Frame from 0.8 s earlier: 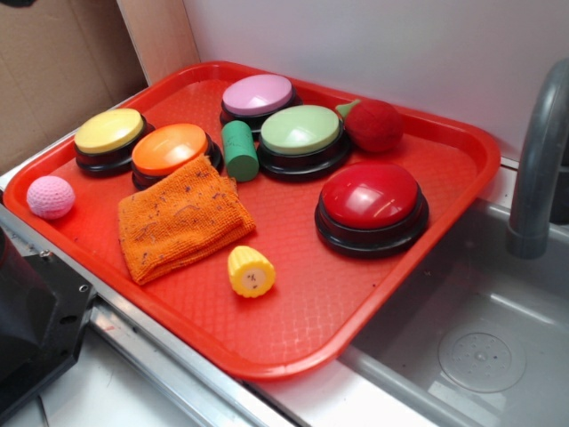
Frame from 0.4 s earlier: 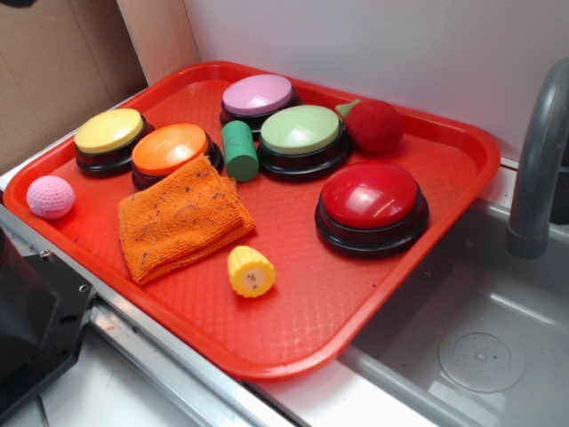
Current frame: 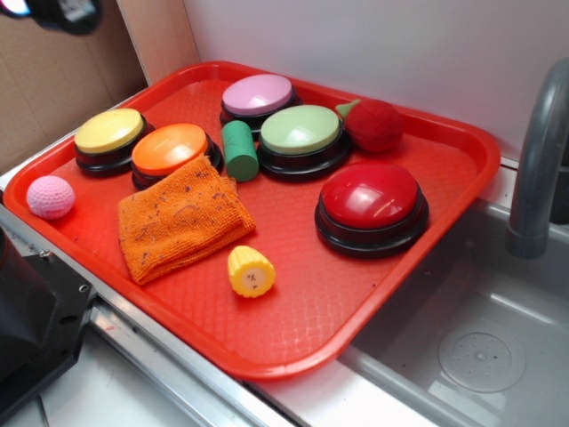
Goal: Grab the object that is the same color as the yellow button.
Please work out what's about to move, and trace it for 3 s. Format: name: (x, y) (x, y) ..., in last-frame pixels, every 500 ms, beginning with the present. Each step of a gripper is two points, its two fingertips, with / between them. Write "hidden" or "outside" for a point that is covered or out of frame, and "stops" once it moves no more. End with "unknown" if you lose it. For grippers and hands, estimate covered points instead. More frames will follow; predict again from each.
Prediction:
yellow toy corn: (252, 271) (252, 271) (252, 271) (252, 271) (252, 271) (266, 271) (237, 254)
robot's right gripper: (34, 23)/(83, 31) (121, 144)/(190, 140) (188, 222)/(265, 210) (211, 264)/(288, 243) (229, 285)/(304, 266) (252, 286)/(311, 272) (222, 257)/(281, 251)

